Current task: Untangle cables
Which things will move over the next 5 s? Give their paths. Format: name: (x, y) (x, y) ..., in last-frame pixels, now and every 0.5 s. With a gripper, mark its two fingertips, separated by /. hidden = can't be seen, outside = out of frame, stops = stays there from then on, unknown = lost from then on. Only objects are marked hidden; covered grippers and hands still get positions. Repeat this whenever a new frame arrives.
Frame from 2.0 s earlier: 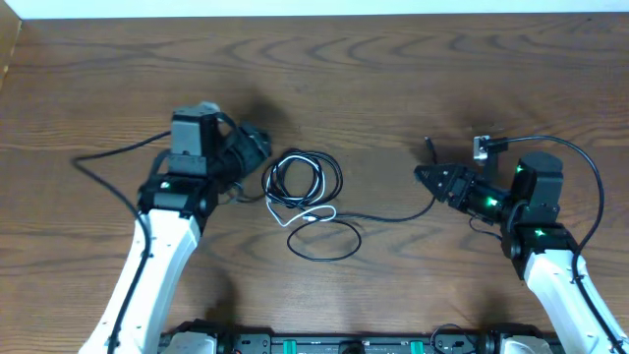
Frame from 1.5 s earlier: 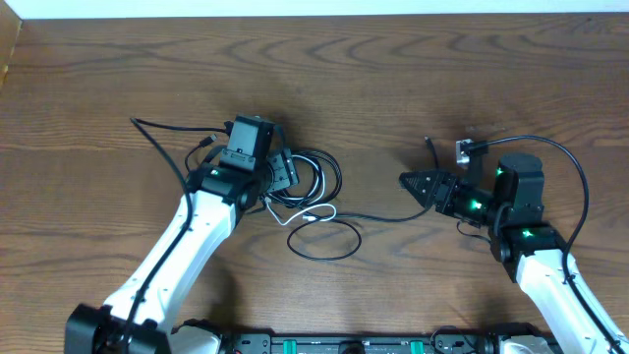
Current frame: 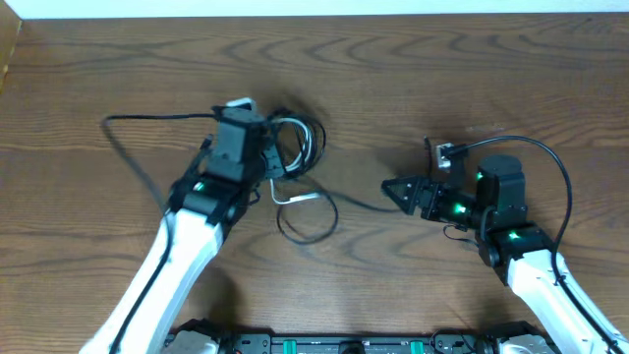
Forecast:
white cable: (289, 157) (304, 169) (316, 179) (331, 188) (332, 187) (344, 187) (374, 193) (410, 195) (392, 199) stops
long black cable: (293, 146) (309, 160) (322, 170) (335, 180) (335, 178) (359, 173) (313, 122) (305, 133) (285, 191) (280, 192) (274, 188)
short black cable: (336, 191) (342, 197) (347, 202) (356, 208) (358, 206) (372, 205) (391, 197) (418, 203) (410, 199) stops
robot's left gripper: (262, 147)/(264, 146) (282, 155)/(283, 155) (300, 163)/(302, 163) (320, 169)/(322, 169) (322, 166)/(324, 167) (360, 161)/(361, 162) (273, 121)/(274, 122) (229, 116)/(230, 116) (226, 149)/(257, 136) (275, 175)/(305, 152) (321, 214)/(333, 187)
robot's right gripper: (382, 184)/(402, 189) (358, 191)/(370, 189) (350, 174)/(356, 176) (353, 177)/(356, 184) (354, 180)/(359, 189) (348, 188)/(357, 196) (399, 177)/(414, 186) (429, 168)/(441, 174) (404, 164)/(420, 167) (406, 164)/(426, 170) (412, 176)/(433, 184)

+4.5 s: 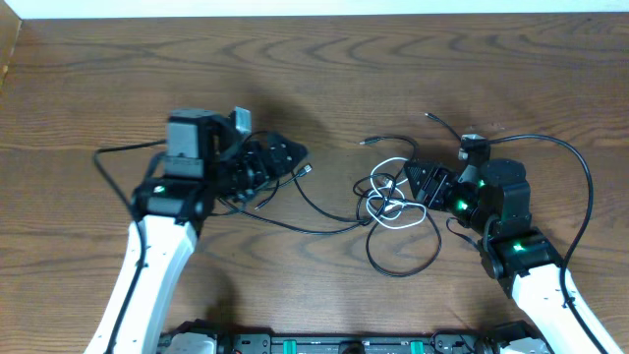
white cable: (392, 199) (393, 198) (393, 196) (393, 196) (390, 189) (389, 189) (389, 189) (390, 194) (386, 193) (382, 192) (383, 181)
long black cable: (280, 192) (274, 188) (267, 183) (263, 181) (264, 181) (262, 181) (262, 181) (264, 181) (265, 166) (265, 151) (277, 135)
short black cable: (410, 199) (410, 199) (410, 199) (410, 199) (409, 198) (407, 197) (407, 197) (407, 197) (406, 197) (404, 197) (390, 192)
robot's left gripper: (275, 175)/(305, 152) (321, 214)/(333, 187) (355, 240)/(363, 212) (367, 236)/(371, 209) (366, 227)/(373, 189) (338, 233)/(348, 190) (344, 242)/(348, 199) (361, 240)/(367, 205) (363, 241)/(367, 217) (356, 221)/(357, 220) (342, 176)/(343, 175)
robot's right gripper: (406, 164)/(426, 170) (412, 176)/(433, 184) (413, 182)/(437, 191) (413, 188)/(438, 198) (414, 195)/(440, 206) (413, 196)/(441, 207) (413, 200)/(441, 211) (414, 202)/(442, 213) (414, 204)/(442, 215) (409, 207)/(438, 218) (378, 225)/(401, 217)

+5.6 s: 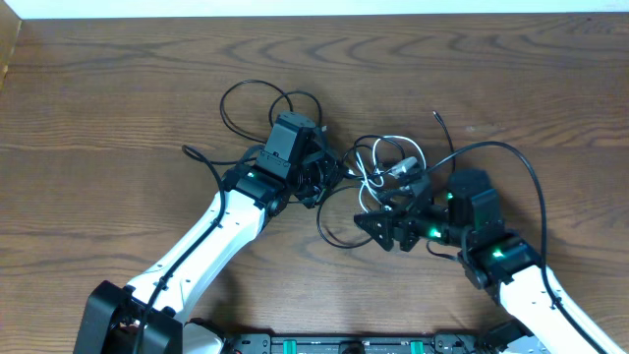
white cable: (386, 172) (385, 169) (385, 176) (382, 186) (361, 200) (331, 190) (379, 166) (391, 167) (401, 169) (393, 179) (388, 180)
long black cable: (285, 129) (287, 130) (288, 127) (287, 118) (290, 116) (286, 117) (313, 106) (330, 102) (345, 108) (337, 102) (340, 105)
short black cable: (380, 188) (380, 189) (379, 194) (374, 199) (366, 205) (343, 205) (383, 177) (389, 174) (398, 181) (391, 177) (386, 197)
robot's left gripper: (343, 172)/(344, 170) (344, 176)/(345, 174) (346, 177)/(346, 175) (319, 165)/(320, 164) (289, 189)/(290, 188) (291, 173)/(294, 170) (341, 141)/(343, 138) (356, 133)/(357, 131) (367, 140)/(368, 139) (345, 131)/(346, 130) (347, 148)/(348, 147)
robot's right gripper: (355, 217)/(377, 198) (353, 200)/(378, 181) (350, 205)/(350, 205) (383, 200)/(383, 200) (475, 138)/(475, 138) (479, 154)/(484, 152) (426, 196)/(433, 192) (397, 213)/(413, 205) (380, 196)/(382, 195) (378, 217)/(378, 217) (389, 193)/(389, 193)

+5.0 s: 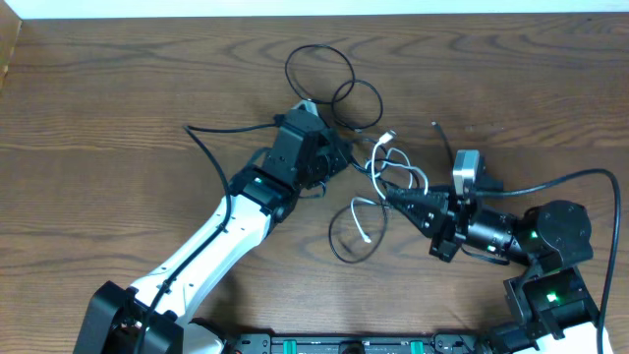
white cable: (388, 180) (392, 182) (395, 173) (387, 157) (379, 179) (383, 187) (355, 168) (347, 163) (368, 174) (363, 177) (361, 173)
long black cable: (340, 105) (348, 108) (352, 111) (352, 113) (357, 122) (364, 128) (348, 121) (344, 117) (340, 125) (343, 130) (343, 131)
short black cable: (386, 197) (384, 204) (384, 202) (380, 194) (386, 199) (390, 205) (368, 191) (365, 189) (390, 198) (395, 198) (397, 194)
robot's left gripper: (347, 148)/(348, 147) (353, 155)/(354, 154) (361, 161)/(362, 161) (338, 147)/(339, 145) (347, 157)/(347, 156) (354, 164)/(355, 162) (326, 146)/(327, 144) (317, 147)/(318, 146) (339, 173)/(339, 171) (346, 178)/(346, 176) (348, 179)/(348, 177)
robot's right gripper: (389, 193)/(389, 193) (393, 166)/(395, 164) (389, 162)/(427, 156) (439, 179)/(479, 198) (419, 189)/(465, 186) (424, 184)/(424, 184) (452, 175)/(455, 175) (398, 194)/(406, 186) (363, 200)/(379, 194) (362, 172)/(378, 168) (364, 167)/(364, 167)

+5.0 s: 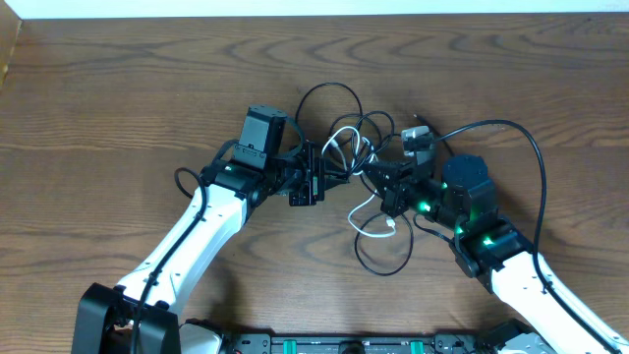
white cable: (361, 173) (361, 171) (360, 171) (361, 171) (362, 172) (363, 172) (361, 173) (366, 175) (391, 170) (433, 151) (432, 150)
long black cable: (343, 131) (343, 132) (343, 132) (343, 132) (343, 132) (343, 132) (337, 129) (322, 131) (302, 135) (292, 130) (315, 112)
short black cable: (397, 194) (396, 193) (396, 193) (396, 192) (395, 192) (395, 192) (391, 191) (364, 195) (330, 202) (326, 200) (323, 194)
robot's left gripper: (348, 179)/(348, 177) (344, 177)/(344, 175) (343, 176)/(343, 174) (343, 176)/(343, 174) (343, 176)/(343, 174) (343, 176)/(343, 174) (330, 168)/(329, 166) (303, 192)/(302, 190) (253, 205)/(253, 203) (243, 195)/(243, 193) (296, 138)/(297, 136)
robot's right gripper: (364, 167)/(364, 167) (368, 189)/(368, 189) (371, 191)/(383, 183) (362, 179)/(371, 178) (369, 163)/(377, 163) (371, 163)/(371, 163) (378, 173)/(378, 173) (416, 174)/(416, 174) (470, 143)/(470, 143) (521, 123)/(521, 123) (501, 137)/(501, 137)

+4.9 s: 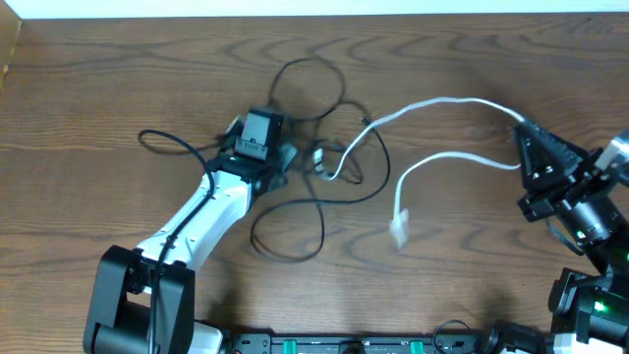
white cable: (435, 143) (420, 179) (408, 208) (410, 209) (411, 210) (407, 210) (375, 208) (382, 206) stops
long black cable: (312, 112) (327, 110) (340, 108) stops
short black cable: (321, 197) (331, 186) (338, 177) stops
robot's left gripper: (284, 153)/(285, 151) (291, 155)/(300, 122) (289, 205)/(302, 171) (310, 213)/(315, 186) (314, 211)/(314, 192) (303, 204)/(304, 181) (298, 205)/(305, 175) (299, 191)/(314, 171) (293, 180)/(312, 164) (305, 164)/(306, 163) (321, 157)/(322, 156)
robot's right gripper: (515, 127)/(515, 127) (459, 197)/(459, 197) (458, 201)/(458, 201) (457, 201)/(457, 201) (456, 204)/(456, 204) (456, 204)/(456, 204) (440, 206)/(443, 201) (454, 197)/(470, 193) (456, 197)/(473, 194) stops

